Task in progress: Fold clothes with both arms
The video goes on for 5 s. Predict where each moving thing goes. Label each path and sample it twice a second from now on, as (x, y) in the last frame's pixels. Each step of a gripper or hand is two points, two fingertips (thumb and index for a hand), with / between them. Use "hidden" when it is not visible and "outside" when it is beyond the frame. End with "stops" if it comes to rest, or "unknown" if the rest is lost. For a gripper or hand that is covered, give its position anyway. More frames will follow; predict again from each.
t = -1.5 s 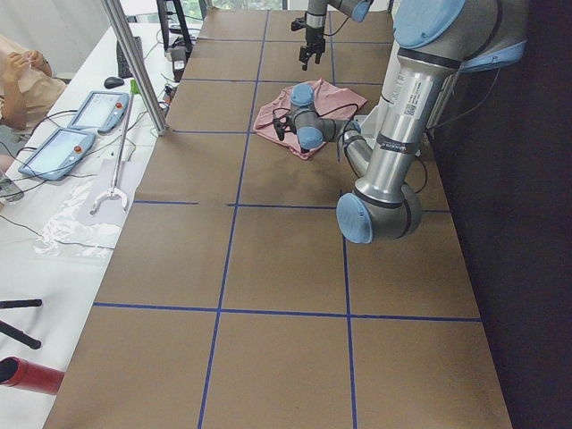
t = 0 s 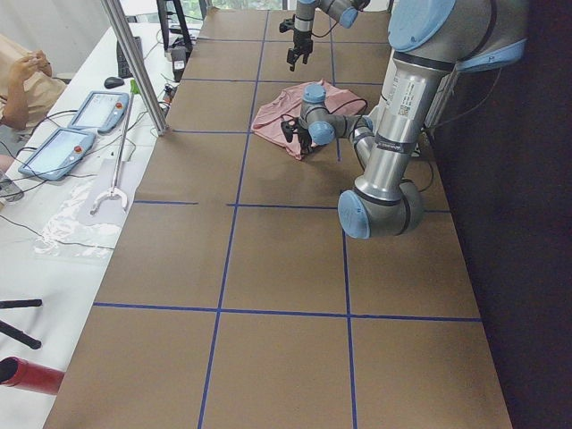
pink shirt: (304, 116) (293, 125) (282, 133) (274, 137) stops
small plastic bottle: hidden hidden (80, 61) (86, 59) (96, 56) stops
human hand on the right: (39, 59)/(38, 52) (55, 60)/(57, 55) (70, 60)/(77, 58) (84, 60)/(92, 55) (95, 59)/(101, 50) stops
robot's left gripper: (303, 154)/(303, 154) (280, 156)/(280, 156) (236, 158)/(236, 158) (214, 155)/(214, 154) (224, 153)/(223, 148) (227, 153)/(226, 148) stops
robot's right gripper: (293, 72)/(304, 65) (292, 72)/(304, 66) (291, 73)/(304, 66) (292, 76)/(304, 70) (304, 98)/(315, 90) (310, 113)/(320, 105) (313, 118)/(322, 110) (317, 121)/(325, 114) (319, 122)/(326, 115) stops

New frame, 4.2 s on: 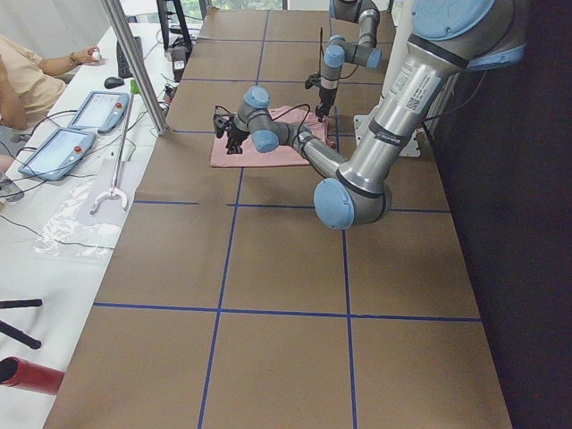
robot's left gripper: (229, 154)/(228, 149) (230, 155)/(229, 150) (230, 155)/(229, 150) (230, 155)/(229, 149) (230, 155)/(229, 150) (230, 156)/(229, 150) (239, 152)/(238, 146) (291, 149)/(287, 143) (320, 160)/(315, 154) (328, 166)/(323, 160) (332, 166)/(327, 159)

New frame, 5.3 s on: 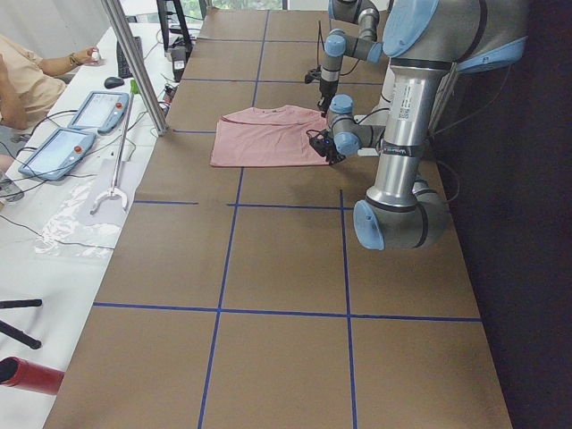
pink shirt: (270, 138) (275, 135) (277, 134) (272, 135) (264, 137) (259, 137) (257, 136) stops
small plastic bottle: (96, 56) (96, 56) (96, 56) (96, 56) (96, 56) (95, 56) (94, 56) (88, 58) (75, 60) (65, 63) hidden
human hand on the left: outside outside outside outside outside outside outside outside outside (22, 54)/(31, 56) (33, 58)/(42, 60)
human hand on the right: (93, 60)/(99, 50) (93, 60)/(99, 50) (93, 60)/(99, 50) (93, 60)/(99, 50) (93, 60)/(99, 50) (93, 60)/(98, 50) (92, 60)/(98, 50) (86, 61)/(93, 52) (73, 64)/(81, 56) (59, 65)/(67, 59) (44, 62)/(44, 55)
robot's left gripper: (331, 164)/(328, 161) (332, 156)/(332, 156) (333, 139)/(333, 139) (291, 125)/(291, 124) (258, 135)/(258, 134) (243, 140)/(243, 139) (226, 149)/(225, 148) (211, 153)/(209, 146) (199, 182)/(200, 174) (182, 235)/(189, 225) (181, 277)/(187, 263)
robot's right gripper: (323, 118)/(324, 117) (327, 116)/(327, 115) (332, 101)/(332, 101) (300, 95)/(301, 95) (258, 99)/(259, 99) (237, 103)/(238, 103) (226, 110)/(232, 109) (211, 98)/(227, 96) (221, 66)/(232, 62) (237, 25)/(241, 18) (261, 9)/(263, 2)

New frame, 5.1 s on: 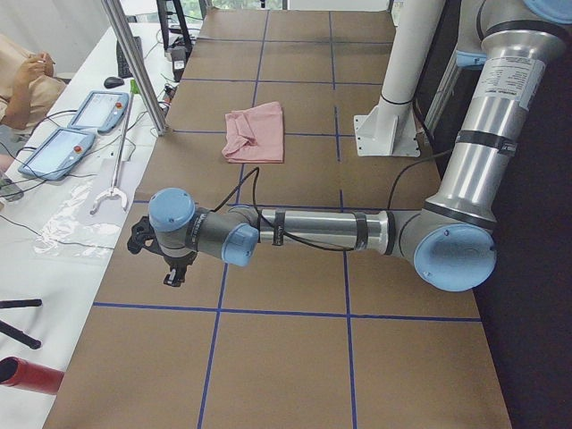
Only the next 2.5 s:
robot's left gripper: (183, 281)/(189, 266) (209, 313)/(221, 286) (217, 307)/(229, 277) (224, 296)/(237, 267) (234, 293)/(248, 263) (234, 291)/(247, 262)

